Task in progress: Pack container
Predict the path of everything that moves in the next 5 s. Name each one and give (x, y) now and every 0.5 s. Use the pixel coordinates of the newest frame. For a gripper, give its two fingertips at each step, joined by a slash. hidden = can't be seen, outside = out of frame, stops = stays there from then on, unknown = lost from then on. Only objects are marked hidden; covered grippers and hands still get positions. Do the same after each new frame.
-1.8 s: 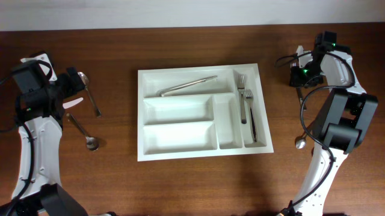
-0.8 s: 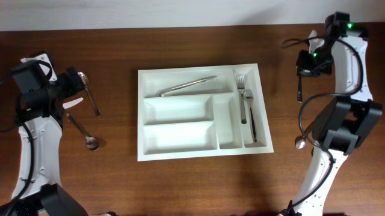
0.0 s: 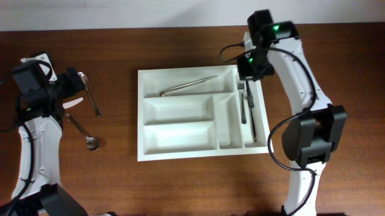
metal fork: (247, 83) (248, 98) stops
robot's right gripper: (246, 79)/(246, 78) (247, 95)/(248, 95) (246, 80)/(259, 77) (263, 32)/(284, 20) (371, 69)/outside (340, 97)/(356, 107) (332, 87)/(350, 97) (312, 117)/(328, 129) (305, 130)/(315, 138) (304, 128)/(313, 135) (307, 131)/(308, 132)

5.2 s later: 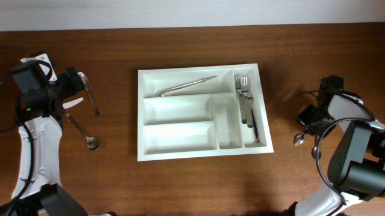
small metal teaspoon: (306, 131) (305, 116) (271, 103) (235, 116) (229, 120) (225, 123) stops
robot's right gripper: (307, 131)/(308, 131) (314, 102)/(314, 102) (257, 100)/(258, 100) (231, 115)/(231, 115) (221, 118)/(237, 117) (287, 85)/(310, 90) (319, 123)/(339, 135) (315, 129)/(338, 141) (307, 139)/(324, 148) (311, 140)/(321, 146) (316, 145)/(317, 146)

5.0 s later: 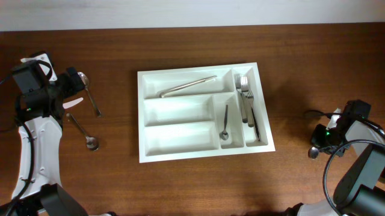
small metal teaspoon: (318, 142) (325, 136) (316, 124) (317, 119) stops
robot's right gripper: (316, 145)/(317, 146) (323, 139)/(323, 139) (298, 100)/(298, 100) (302, 97)/(302, 97) (309, 115)/(316, 123) (318, 114)/(324, 122) (318, 112)/(323, 120) (315, 117)/(319, 124) (316, 120)/(316, 120) stops

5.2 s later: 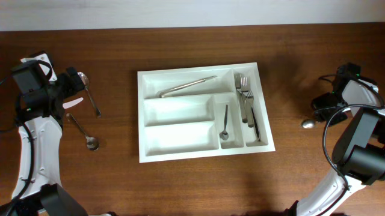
small metal teaspoon: (319, 120) (320, 120) (320, 120) (318, 119) (316, 118) (317, 116) (316, 105) (301, 89) (272, 76) (243, 82) (245, 106)
robot's right gripper: (319, 120)/(319, 120) (317, 118)/(320, 122) (312, 118)/(320, 128) (306, 119)/(311, 126) (308, 121)/(308, 122) (307, 120)/(309, 122) (311, 109)/(313, 111) (295, 88)/(298, 89) (264, 82)/(267, 82) (242, 94)/(246, 94) (244, 114)/(247, 114)

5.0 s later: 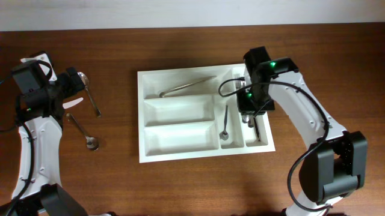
small metal teaspoon: (245, 106) (236, 118) (232, 126) stops
robot's left gripper: (44, 83)/(75, 72) (44, 83)/(75, 72) (44, 83)/(75, 72) (44, 83)/(74, 72) (44, 83)/(74, 72) (62, 96)/(91, 85) (56, 97)/(84, 83) (61, 82)/(86, 72) (63, 71)/(88, 64) (71, 81)/(94, 73) (76, 83)/(92, 78)
robot's right gripper: (244, 114)/(247, 114) (230, 128)/(233, 127) (224, 122)/(238, 120) (273, 58)/(301, 61) (345, 63)/(375, 79) (351, 65)/(381, 82) stops

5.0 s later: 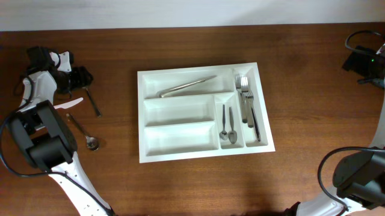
large metal spoon: (89, 93) (90, 94) (93, 93) (93, 93) (94, 93) (95, 92) (96, 92) (97, 93) (99, 93) (100, 92) (105, 89)
robot's left gripper: (76, 83)/(92, 78) (79, 83)/(92, 79) (85, 82)/(93, 79) (85, 81)/(95, 78) (88, 81)/(93, 79) (91, 80)/(91, 80) (92, 80)/(92, 80) (91, 81)/(98, 79) (93, 80)/(102, 77) (98, 77)/(103, 76) (100, 76)/(100, 76)

